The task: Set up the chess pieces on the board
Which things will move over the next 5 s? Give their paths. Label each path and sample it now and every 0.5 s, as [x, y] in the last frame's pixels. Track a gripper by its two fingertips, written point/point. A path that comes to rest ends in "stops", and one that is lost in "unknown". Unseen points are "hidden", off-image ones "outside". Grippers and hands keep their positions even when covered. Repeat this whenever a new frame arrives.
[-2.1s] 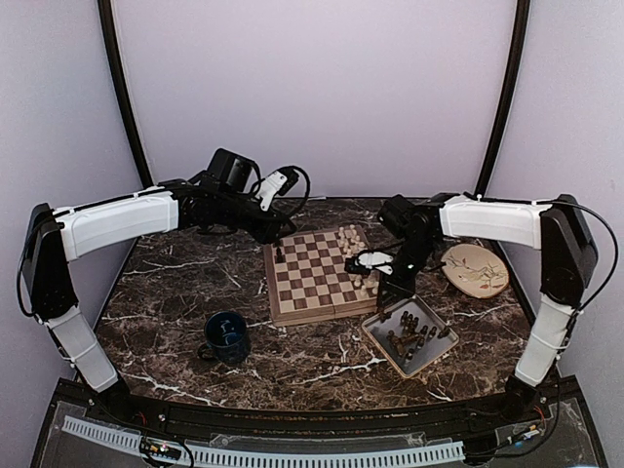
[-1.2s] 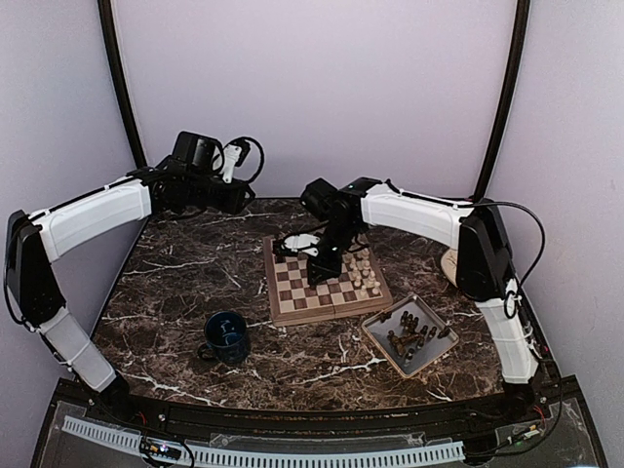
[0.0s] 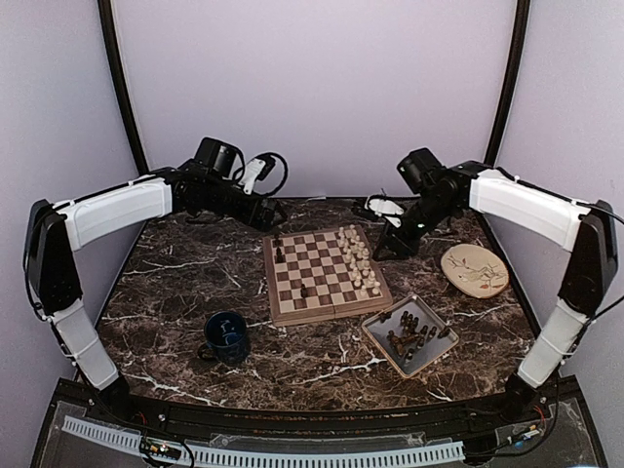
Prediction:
dark chess knight: [303, 291] [303, 291] [303, 291] [303, 291] [303, 291] [303, 291] [303, 291] [299, 289] [286, 289] stops
robot's left gripper: [259, 206]/[287, 219] [274, 218]/[305, 234] [255, 250]/[278, 257] [284, 239]/[302, 247] [300, 272]/[315, 287] [297, 277]/[309, 290] [301, 286]/[307, 293] [295, 284]/[299, 288] [280, 287]/[284, 290] [282, 289]/[287, 293] [281, 284]/[291, 293]
robot's right gripper: [375, 260]/[378, 248] [422, 253]/[429, 242] [414, 255]/[421, 246] [418, 245]/[425, 234] [422, 245]/[431, 231] [422, 248]/[430, 234] [423, 249]/[431, 235] [422, 252]/[430, 237] [421, 255]/[429, 241] stops

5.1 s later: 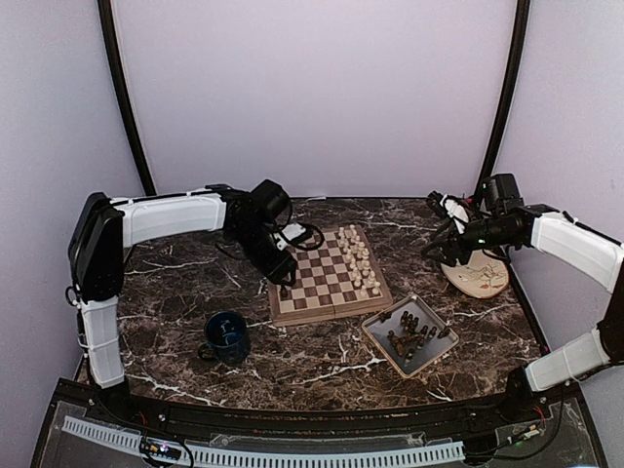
dark chess pawn: [432, 332] [432, 332] [432, 332] [432, 333] [433, 333] [434, 334] [410, 280] [351, 274] [299, 300] stops
robot's left gripper: [280, 273]/[294, 284] [270, 205]/[302, 222] [257, 211]/[290, 228] [266, 217]/[293, 233] [266, 219]/[292, 235] [268, 222]/[294, 238] [261, 218]/[288, 231] [230, 196]/[261, 202] [212, 182]/[243, 184] stops
robot's right gripper: [423, 253]/[431, 239] [421, 263]/[427, 247] [432, 315]/[435, 303] [437, 329]/[440, 315] [433, 331]/[434, 324] [434, 334]/[434, 332] [414, 280]/[415, 277] [338, 278]/[338, 276] [300, 302]/[300, 299] stops

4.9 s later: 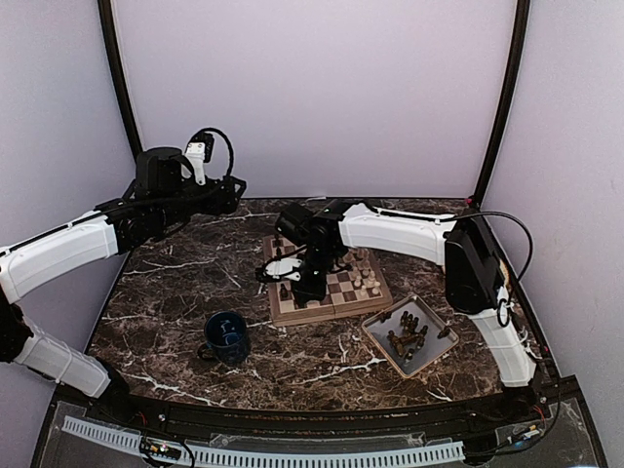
dark chess pawn: [423, 331] [423, 331] [423, 331] [423, 331] [423, 331] [423, 331] [423, 331] [425, 331] [427, 307] [388, 263] [343, 281]
robot's left gripper: [215, 183]/[245, 185] [217, 185]/[247, 187] [219, 187]/[249, 190] [233, 197]/[261, 203] [236, 198]/[263, 204] [238, 200]/[264, 205] [240, 201]/[266, 207] [240, 203]/[267, 209] [242, 205]/[268, 210] [240, 203]/[266, 208] [233, 197]/[261, 201]
robot's right gripper: [299, 303]/[300, 300] [298, 306]/[300, 296] [311, 296]/[314, 280] [401, 302]/[405, 290] [430, 320]/[434, 310] [426, 329]/[430, 320] [425, 331]/[427, 327] [428, 329]/[429, 326] [430, 312]/[431, 309] [391, 259]/[392, 256] [332, 286]/[333, 283]

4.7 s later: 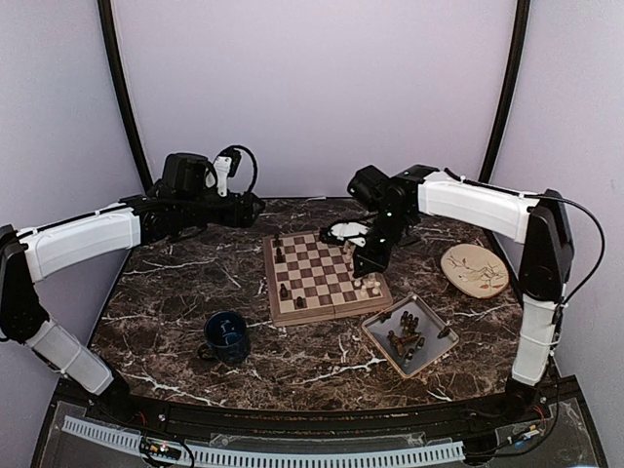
dark chess pawn: [356, 274] [331, 286] [321, 293] [322, 293] [322, 293] [322, 293] [322, 293] [314, 289] [302, 287] [298, 292] [298, 292]
robot's left gripper: [237, 201]/[264, 205] [229, 194]/[258, 198] [225, 193]/[253, 195] [261, 208]/[280, 215] [316, 263]/[329, 277] [316, 278]/[327, 291] [321, 286]/[327, 293] [318, 282]/[320, 285] [300, 283]/[302, 286] [297, 291]/[300, 294] [299, 288]/[302, 291]
robot's right gripper: [358, 274]/[359, 271] [322, 290]/[323, 287] [321, 297]/[324, 288] [366, 274]/[370, 263] [416, 259]/[422, 251] [414, 260]/[421, 250] [415, 261]/[421, 251] [414, 263]/[420, 253] stops

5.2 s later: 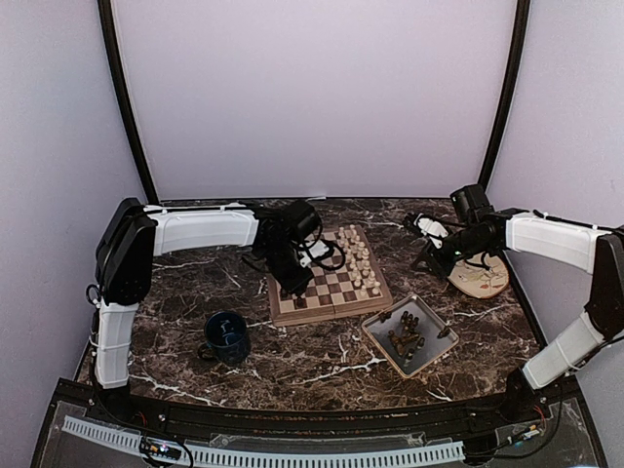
tall dark chess piece: [410, 331] [410, 331] [410, 331] [410, 331] [410, 331] [406, 322] [395, 295] [368, 273] [324, 274] [319, 284] [319, 284]
robot's left gripper: [298, 287]/[302, 291] [297, 279]/[306, 288] [304, 235]/[315, 245] [302, 243]/[313, 254] [302, 242]/[314, 252] [303, 244]/[314, 255] [302, 247]/[314, 259] [278, 228]/[293, 238] [255, 200]/[273, 207] [255, 200]/[272, 207] [286, 230]/[298, 238]
robot's right gripper: [413, 267]/[419, 258] [414, 268]/[420, 259] [424, 273]/[429, 262] [414, 316]/[417, 303] [415, 326]/[417, 316] [411, 326]/[412, 322] [408, 317]/[409, 314] [369, 264]/[370, 261] [321, 275]/[321, 271] [318, 285]/[320, 277] [369, 254]/[374, 243]

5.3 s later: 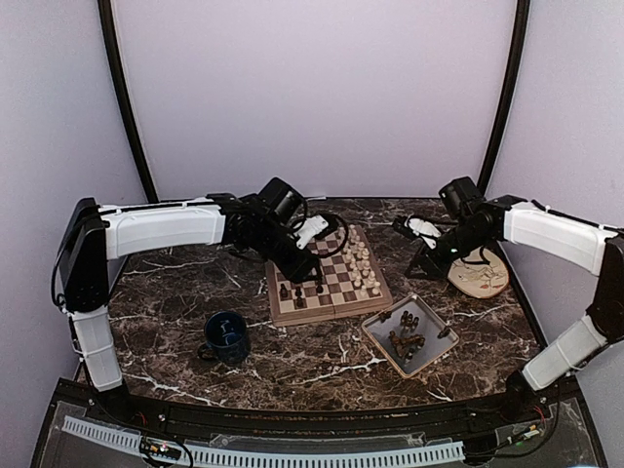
tall dark chess piece: [319, 284] [319, 284] [319, 284] [319, 279] [305, 266] [279, 254] [280, 255] [281, 260] stops
robot's left gripper: [308, 264]/[318, 275] [318, 270]/[328, 281] [316, 278]/[322, 285] [318, 280]/[321, 283] [302, 261]/[305, 263] [279, 250]/[282, 253] [278, 251]/[282, 253] [279, 257]/[283, 259] [278, 258]/[283, 262] [276, 254]/[286, 259] [292, 225]/[301, 231]
robot's right gripper: [406, 275]/[412, 264] [418, 269]/[425, 258] [417, 272]/[423, 260] [417, 274]/[423, 263] [416, 275]/[422, 263] [416, 276]/[422, 265] [415, 277]/[421, 266] [415, 278]/[421, 267] [415, 279]/[421, 268] [415, 279]/[421, 268] [420, 275]/[426, 264]

